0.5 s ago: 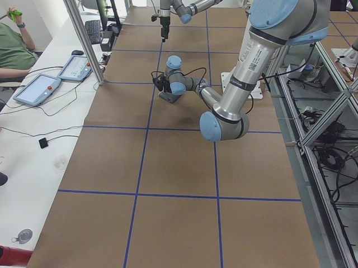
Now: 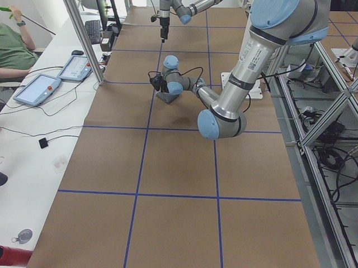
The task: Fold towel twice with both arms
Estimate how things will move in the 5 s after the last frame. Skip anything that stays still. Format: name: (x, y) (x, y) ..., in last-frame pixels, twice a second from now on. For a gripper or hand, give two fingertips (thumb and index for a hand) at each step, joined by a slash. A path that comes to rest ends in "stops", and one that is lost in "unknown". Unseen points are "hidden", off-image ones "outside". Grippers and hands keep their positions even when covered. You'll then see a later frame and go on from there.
robot's left gripper: (162, 91)/(162, 91) (160, 91)/(154, 85) (156, 92)/(147, 82) (156, 94)/(147, 85) (157, 95)/(148, 86) (155, 93)/(148, 84) (144, 91)/(137, 80) (127, 107)/(125, 94) (113, 137)/(117, 123) (113, 174)/(124, 158) (134, 202)/(144, 185)
robot's right gripper: (163, 43)/(166, 40) (163, 43)/(166, 40) (163, 43)/(166, 40) (163, 43)/(166, 40) (163, 43)/(166, 40) (163, 43)/(166, 40) (160, 41)/(163, 38) (158, 37)/(161, 33) (157, 25)/(158, 20) (160, 12)/(162, 7) (167, 4)/(169, 1)

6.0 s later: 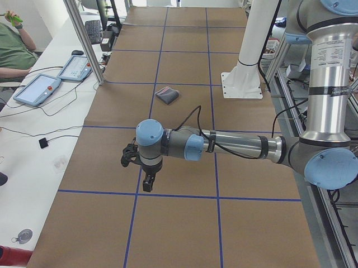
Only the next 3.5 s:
human hand on the right: (9, 16)/(10, 12) (10, 16)/(11, 12) (11, 17)/(12, 12) (11, 18)/(13, 13) (11, 22)/(9, 19) (16, 27)/(14, 25) (31, 33)/(33, 32) (45, 39)/(51, 40)
robot's left gripper: (150, 189)/(157, 170) (159, 192)/(166, 173) (161, 195)/(167, 176) (160, 195)/(166, 176) stops

